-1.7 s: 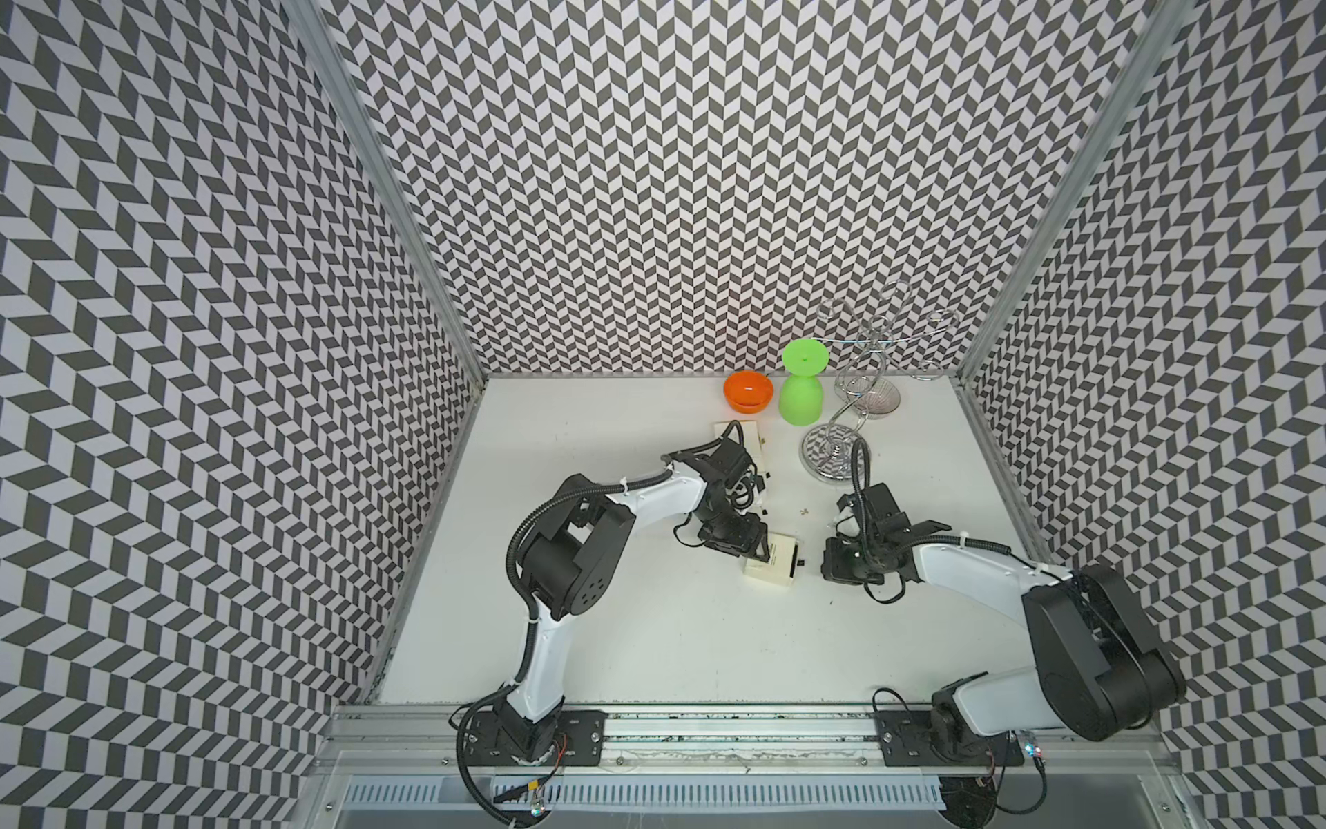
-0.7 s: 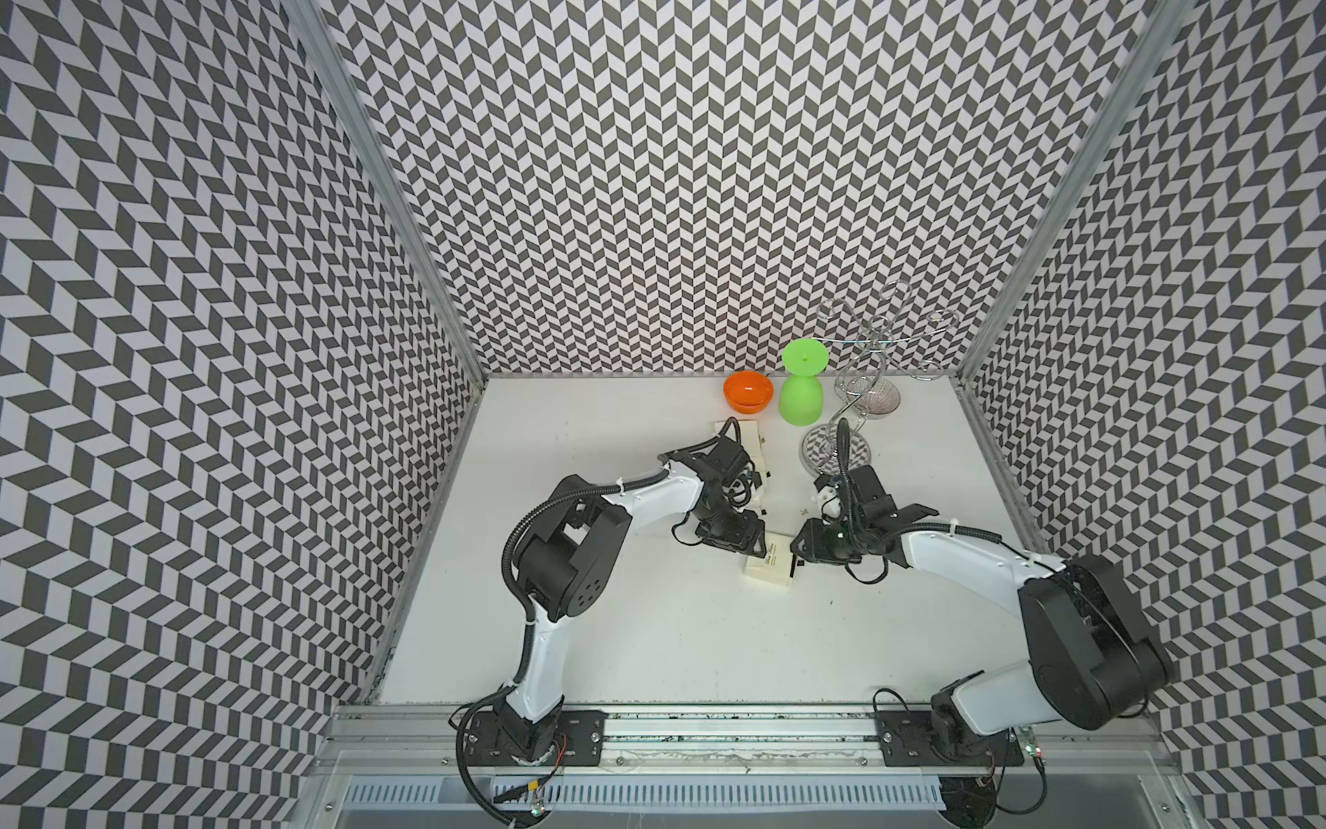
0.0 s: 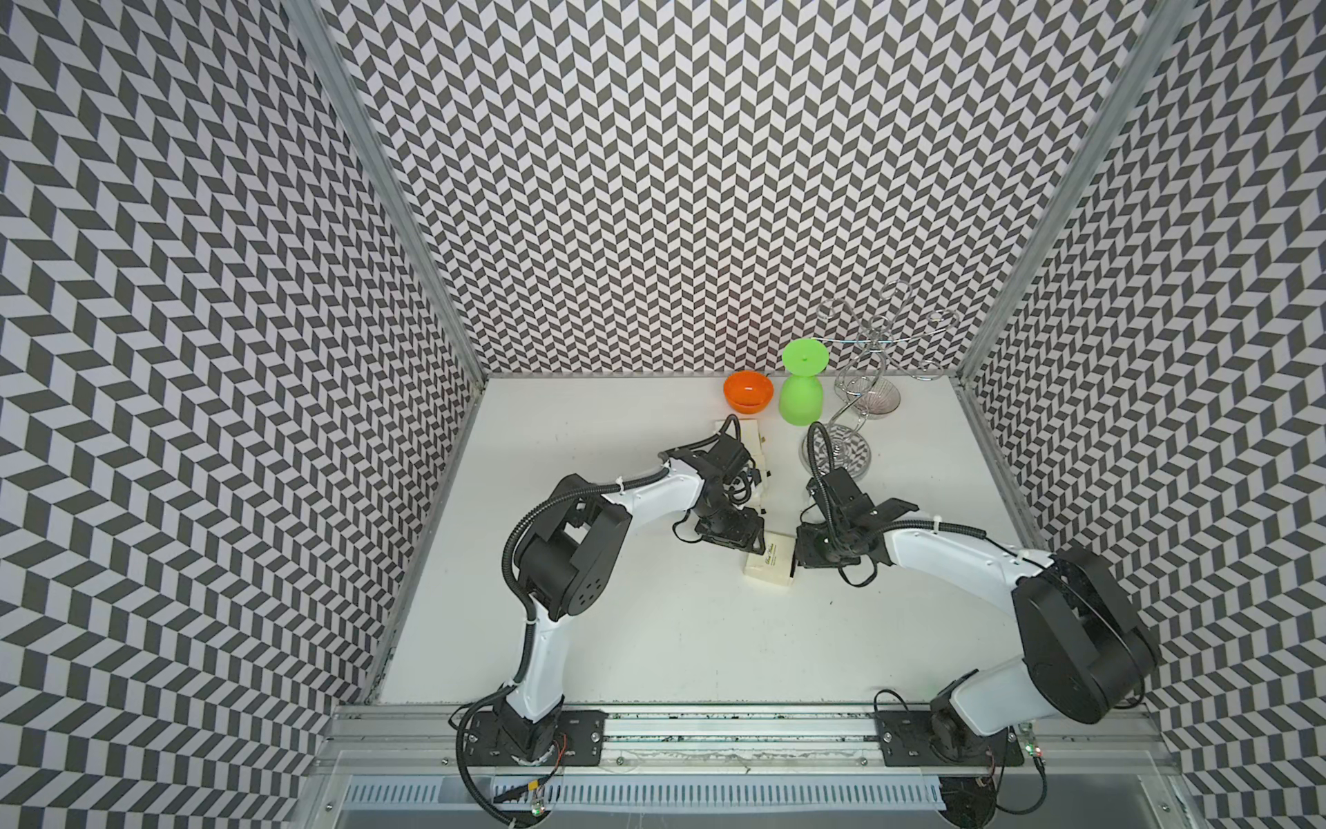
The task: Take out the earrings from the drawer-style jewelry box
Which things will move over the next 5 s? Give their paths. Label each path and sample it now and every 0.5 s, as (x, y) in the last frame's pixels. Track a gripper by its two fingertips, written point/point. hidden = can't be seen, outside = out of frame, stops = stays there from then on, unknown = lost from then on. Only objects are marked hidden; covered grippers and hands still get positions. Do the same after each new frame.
robot's right gripper: (799, 554)/(812, 553) (803, 554)/(816, 554) (799, 557)/(812, 557) (805, 559)/(819, 558) (813, 557)/(827, 557) (830, 558)/(844, 558) (817, 550)/(830, 549) (812, 569)/(825, 568) (812, 567)/(818, 566) (834, 522)/(839, 523) (845, 532)/(851, 533)

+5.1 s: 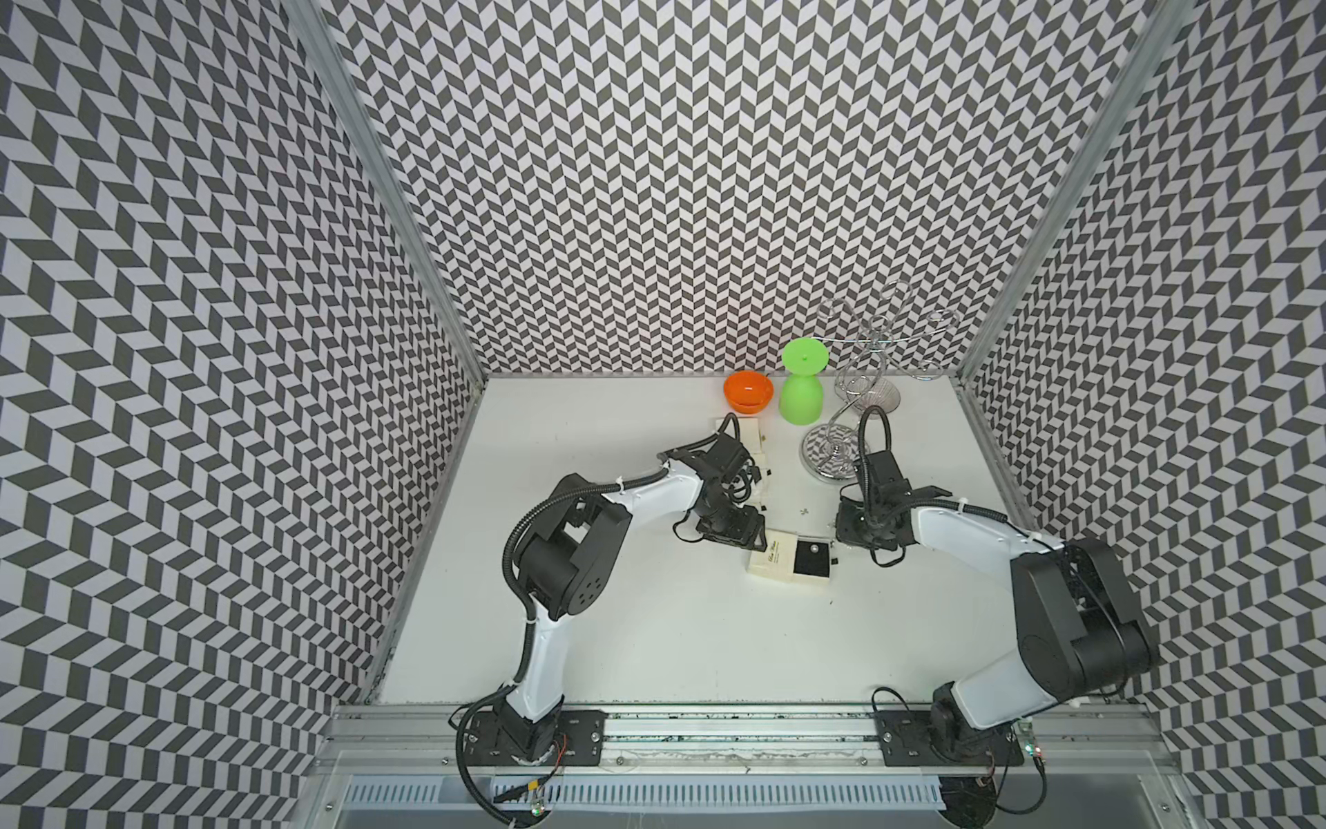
cream drawer-style jewelry box: (789, 558) (789, 558) (789, 558) (789, 558) (789, 558) (791, 558) (791, 558) (791, 558) (777, 554) (764, 550) (760, 545)
robot's left gripper: (735, 542)/(761, 548) (735, 542)/(761, 548) (735, 542)/(762, 548) (735, 542)/(761, 548) (735, 542)/(761, 548) (735, 542)/(762, 548) (735, 542)/(762, 548) (735, 541)/(762, 547) (730, 538)/(757, 543) (724, 535)/(751, 540) (692, 510)/(732, 523)
robot's right gripper: (844, 532)/(852, 534) (846, 535)/(857, 538) (811, 535)/(823, 536) (806, 544)/(818, 543) (807, 547)/(812, 547) (824, 520)/(830, 521) (844, 559)/(853, 560) (835, 559)/(849, 561) (803, 557)/(816, 557) (783, 553)/(795, 554) (813, 503)/(827, 506)

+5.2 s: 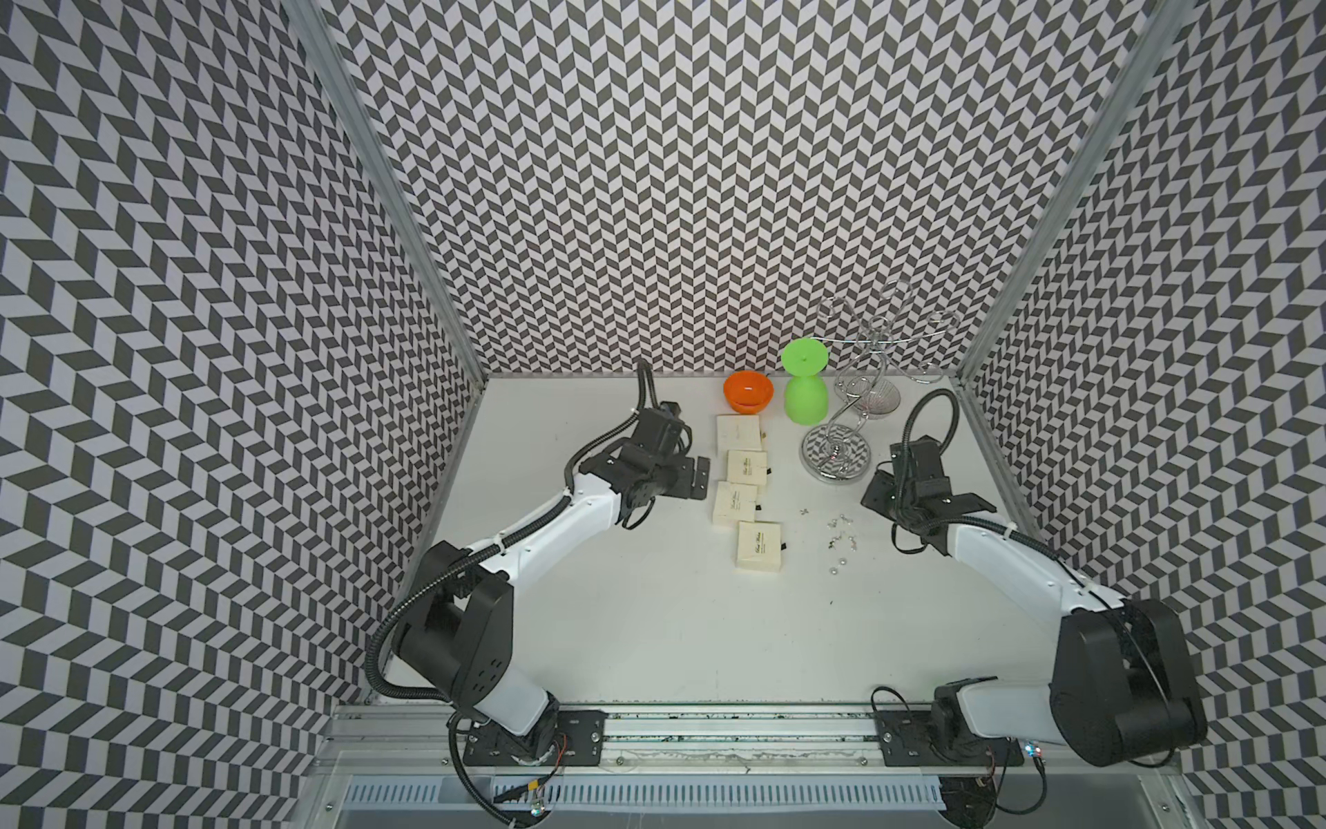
robot's left gripper: (654, 466)/(704, 472) (535, 466)/(584, 450) (513, 484)/(561, 465) (517, 485)/(565, 469) (513, 487)/(564, 472) (515, 478)/(566, 464) (518, 482)/(570, 471) (519, 483)/(572, 474) (536, 472)/(587, 472) stops
robot's right gripper: (868, 488)/(893, 501) (907, 467)/(947, 488) (891, 477)/(945, 491) (882, 475)/(936, 483) stops

